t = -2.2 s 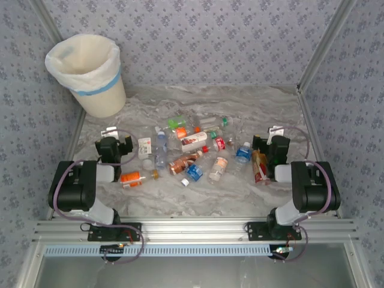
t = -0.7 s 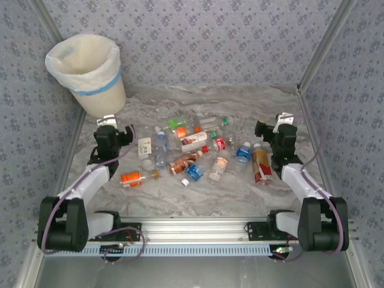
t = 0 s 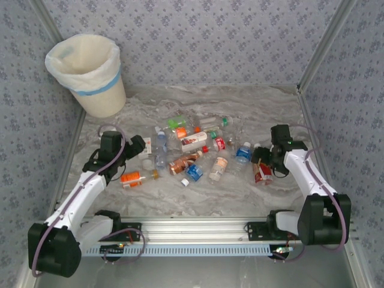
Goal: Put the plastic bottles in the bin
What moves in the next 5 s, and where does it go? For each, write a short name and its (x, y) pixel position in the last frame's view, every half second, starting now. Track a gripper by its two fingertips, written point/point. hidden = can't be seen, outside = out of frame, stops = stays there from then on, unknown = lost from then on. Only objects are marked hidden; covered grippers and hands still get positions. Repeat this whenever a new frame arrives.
gold and red labelled bottle: (261, 165) (261, 165) (256, 146) (230, 133) (193, 134) (191, 135) (175, 122) (150, 89) (130, 78) (110, 67) (95, 58)
robot's left gripper: (122, 152)/(140, 141) (130, 149)/(146, 139) (144, 142)/(158, 135) (176, 119)/(187, 115) (188, 113)/(195, 112) (189, 114)/(193, 113) (169, 109)/(174, 108) (128, 56)/(135, 55) (73, 26)/(80, 23) (61, 14)/(68, 11) (84, 52)/(90, 49)
robot's right gripper: (257, 160)/(277, 168) (252, 170)/(271, 175) (260, 165)/(274, 170) (212, 141)/(225, 139) (193, 148)/(204, 143) (191, 148)/(205, 141) (214, 137)/(236, 133) (230, 135)/(253, 136) (229, 132)/(253, 134) (229, 133)/(252, 135) (230, 135)/(253, 137)

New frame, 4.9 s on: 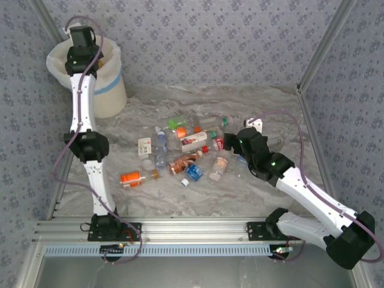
clear bottle with blue label: (241, 160) (241, 160) (241, 160) (241, 160) (241, 160) (239, 154) (237, 148) (216, 142) (201, 139) (200, 137) (191, 131)
cream bin with white liner: (90, 77) (103, 82) (108, 84) stops
robot's left gripper: (82, 50)/(88, 48) (98, 60)/(103, 57) (95, 62)/(114, 51) (113, 59)/(135, 52) (121, 92)/(138, 82) (134, 107)/(149, 98) (167, 114)/(182, 109) (196, 124)/(208, 120) (200, 121)/(205, 119) (200, 120)/(204, 119) (188, 114)/(193, 113)
robot's right gripper: (230, 135)/(253, 137) (230, 135)/(254, 137) (235, 138)/(258, 141) (241, 162)/(262, 170) (234, 165)/(250, 172) (237, 168)/(249, 173) (234, 160)/(246, 163) (208, 155)/(219, 153) (197, 154)/(208, 149) (196, 154)/(208, 148) (204, 150)/(224, 145)

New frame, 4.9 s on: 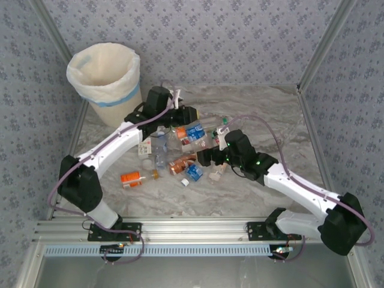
clear bottle with blue label: (196, 135) (166, 110) (125, 65) (99, 59) (108, 73) hidden hidden hidden hidden hidden hidden
robot's left gripper: (193, 116)/(197, 115) (160, 86)/(167, 86) (108, 30)/(117, 30) (77, 38)/(84, 35) (81, 60)/(98, 47) (93, 58)/(112, 47) (112, 71)/(135, 65) (122, 149)/(140, 134) (130, 189)/(137, 167) (136, 186)/(135, 164) (137, 187)/(136, 171)
robot's right gripper: (199, 152)/(218, 146) (225, 150)/(247, 151) (228, 147)/(250, 149) (230, 147)/(252, 149) (231, 148)/(254, 151) (231, 151)/(254, 153) (229, 147)/(251, 148) (225, 148)/(247, 147) (224, 148)/(246, 147) (223, 147)/(245, 146) (219, 148)/(240, 145)

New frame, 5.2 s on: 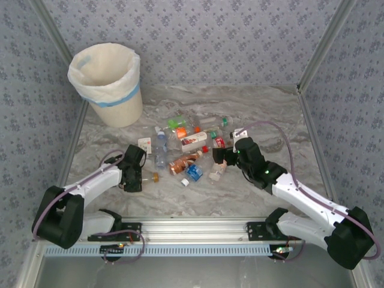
orange-label bottle with gold cap: (139, 179) (129, 138) (119, 97) (109, 64) (102, 48) hidden hidden hidden hidden hidden hidden
clear bottle with peach label: (219, 167) (219, 167) (219, 167) (219, 167) (219, 167) (219, 167) (219, 167) hidden hidden (216, 153) (204, 140)
robot's left gripper: (137, 186)/(137, 176) (123, 179)/(125, 168) (104, 118)/(114, 110) (93, 55)/(106, 48) (99, 58)/(108, 52) (102, 67)/(120, 55) (121, 49)/(141, 40) (134, 72)/(152, 63) (147, 104)/(163, 96) (169, 112)/(183, 106) (196, 124)/(209, 119)
robot's right gripper: (217, 148)/(238, 144) (216, 146)/(237, 142) (215, 142)/(237, 138) (215, 138)/(236, 134) (216, 138)/(237, 134) (224, 144)/(245, 146) (216, 168)/(235, 173) (211, 176)/(229, 179) (215, 176)/(228, 176) (215, 165)/(227, 163) (199, 150)/(210, 147)

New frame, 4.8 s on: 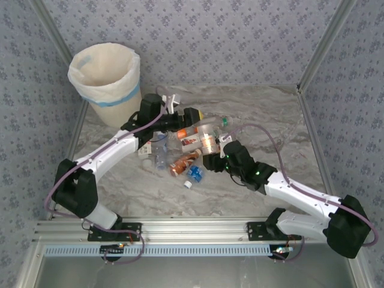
clear bottle with peach label: (208, 143) (199, 136) (194, 132) (169, 113) (135, 74) (113, 59) hidden (98, 77) hidden hidden hidden
robot's left gripper: (190, 122)/(202, 116) (200, 124)/(208, 122) (197, 124)/(205, 122) (165, 93)/(177, 93) (126, 50)/(142, 51) (92, 40)/(108, 40) (74, 55)/(89, 52) (77, 61)/(100, 53) (95, 52)/(114, 41) (112, 72)/(132, 63) (116, 96)/(134, 85)
robot's right gripper: (205, 156)/(215, 153) (195, 146)/(205, 142) (191, 147)/(210, 139) (208, 139)/(230, 136) (218, 137)/(241, 139) (219, 137)/(241, 139) (220, 137)/(243, 140) (222, 137)/(245, 141) (224, 140)/(245, 145) (215, 151)/(236, 156) (196, 163)/(216, 167)

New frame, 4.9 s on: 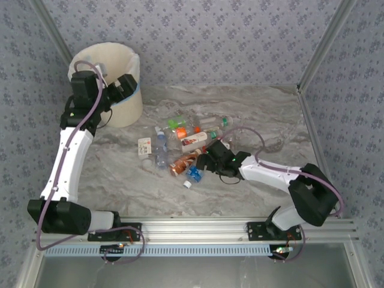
clear bottle with blue label: (197, 172) (204, 177) (211, 183) (214, 169) (213, 150) (210, 136) (206, 133) (201, 129) (170, 102) (126, 64) (109, 46)
brown coffee bottle: (184, 163) (185, 164) (186, 165) (191, 168) (195, 171) stops
robot's left gripper: (115, 91)/(132, 80) (124, 105)/(141, 94) (129, 110)/(146, 100) (152, 116)/(169, 111) (178, 125)/(192, 128) (200, 134)/(210, 144) (208, 135)/(214, 143) (204, 133)/(211, 139) (168, 109)/(180, 113) (119, 66)/(135, 65) (107, 56)/(122, 52)
robot's right gripper: (201, 163)/(220, 168) (197, 170)/(217, 172) (205, 171)/(219, 173) (209, 152)/(221, 154) (213, 132)/(223, 135) (208, 114)/(217, 116) (205, 112)/(213, 115) (205, 115)/(218, 118) (231, 120)/(250, 128) (236, 124)/(255, 133) (239, 125)/(257, 134)

